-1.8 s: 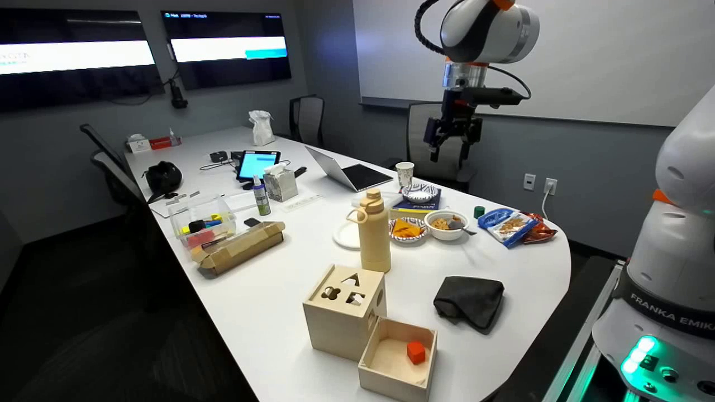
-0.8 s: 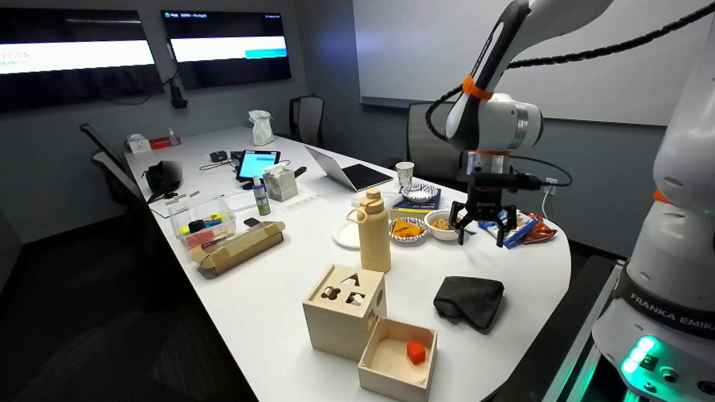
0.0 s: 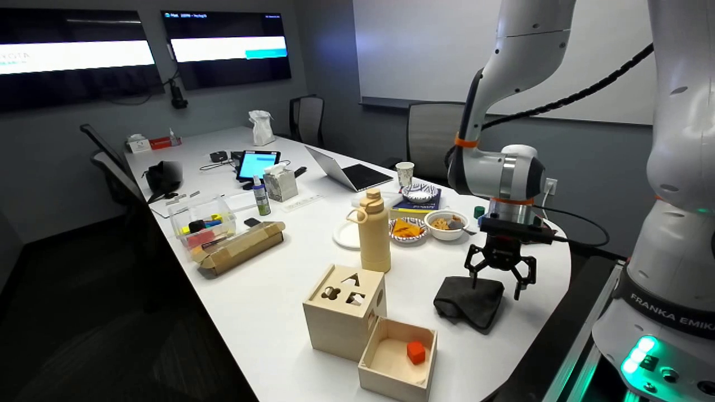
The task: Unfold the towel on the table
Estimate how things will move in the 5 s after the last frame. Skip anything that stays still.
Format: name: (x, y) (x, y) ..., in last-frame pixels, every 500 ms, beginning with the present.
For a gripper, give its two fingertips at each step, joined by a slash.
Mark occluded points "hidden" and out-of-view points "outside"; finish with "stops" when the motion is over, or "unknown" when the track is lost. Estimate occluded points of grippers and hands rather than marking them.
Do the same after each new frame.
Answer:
dark gray towel: (469, 303) (469, 303) (469, 303) (470, 302) (470, 301) (466, 296) (460, 290) (454, 285) (439, 286) (431, 289) (430, 292)
gripper: (514, 298)/(475, 289) (520, 312)/(481, 300) (507, 312)/(488, 306) (491, 310)/(491, 310) (496, 309)/(496, 309) (481, 290)/(480, 290) (456, 257)/(456, 257) (435, 243)/(435, 243) (411, 249)/(411, 249) (397, 264)/(396, 264) (394, 268)/(385, 267)

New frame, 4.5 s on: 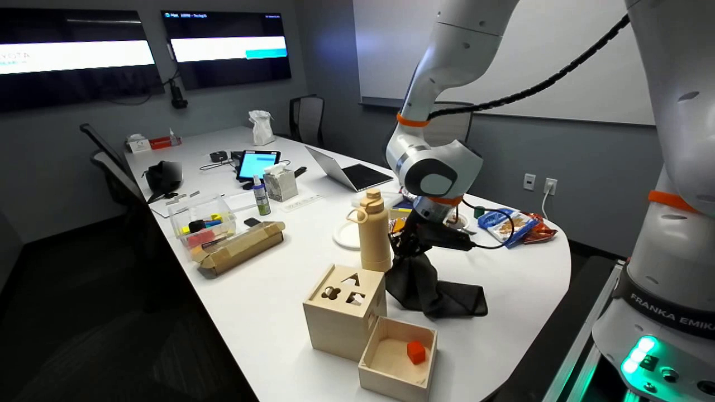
gripper: (396, 265)/(395, 265) (394, 268)/(384, 267) (429, 280)/(403, 281) (459, 291)/(428, 293) (457, 284)/(425, 284) (456, 286)/(424, 287) (444, 290)/(422, 291) (434, 294)/(430, 295) (433, 293)/(433, 293) (432, 273)/(432, 273) (433, 254)/(433, 254)

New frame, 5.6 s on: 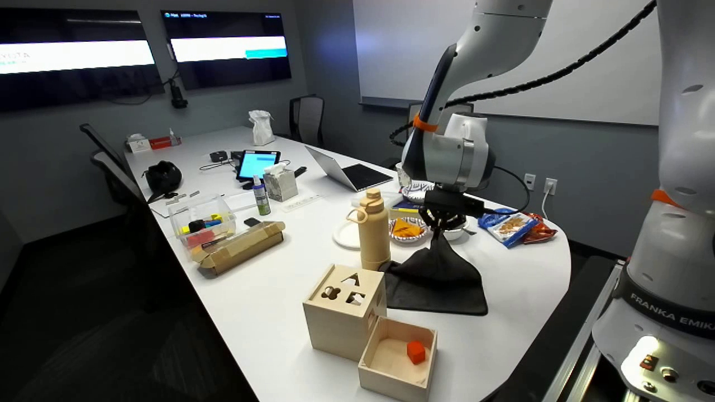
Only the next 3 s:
gripper: (435, 238)/(434, 238) (432, 229)/(432, 229) (431, 234)/(430, 234) (436, 232)/(436, 232) (444, 239)/(443, 239) (451, 242)/(446, 239) (450, 233)/(431, 224)

